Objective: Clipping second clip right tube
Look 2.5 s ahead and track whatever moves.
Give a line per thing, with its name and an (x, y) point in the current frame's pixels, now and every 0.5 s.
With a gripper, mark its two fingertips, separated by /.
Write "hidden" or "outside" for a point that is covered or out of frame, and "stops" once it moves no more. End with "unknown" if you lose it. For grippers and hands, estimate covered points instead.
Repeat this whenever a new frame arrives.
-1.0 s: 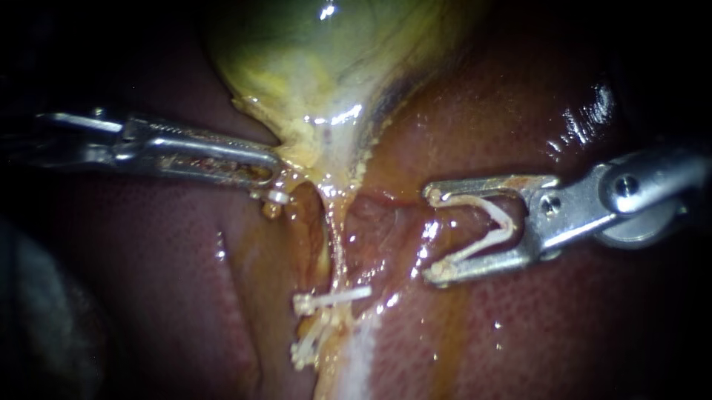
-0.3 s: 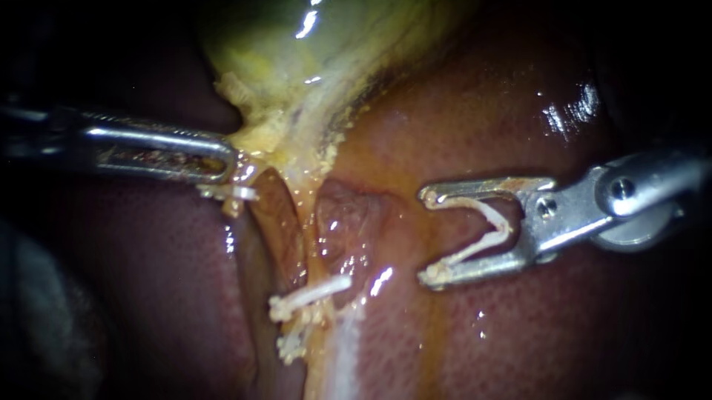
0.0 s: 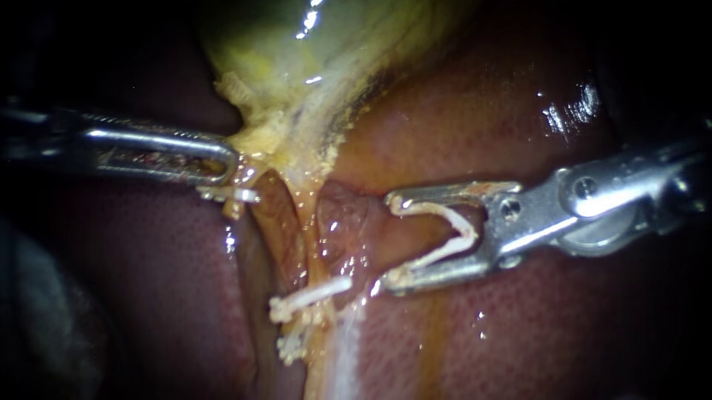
white surgical clip: (434, 241) (367, 263) (311, 283) (300, 317) (297, 318) (295, 314)
right gripper: (387, 200)/(383, 284) (332, 230)/(318, 299) (273, 253)/(260, 319) (254, 290)/(249, 362) (249, 300)/(245, 354) (245, 310)/(244, 324)

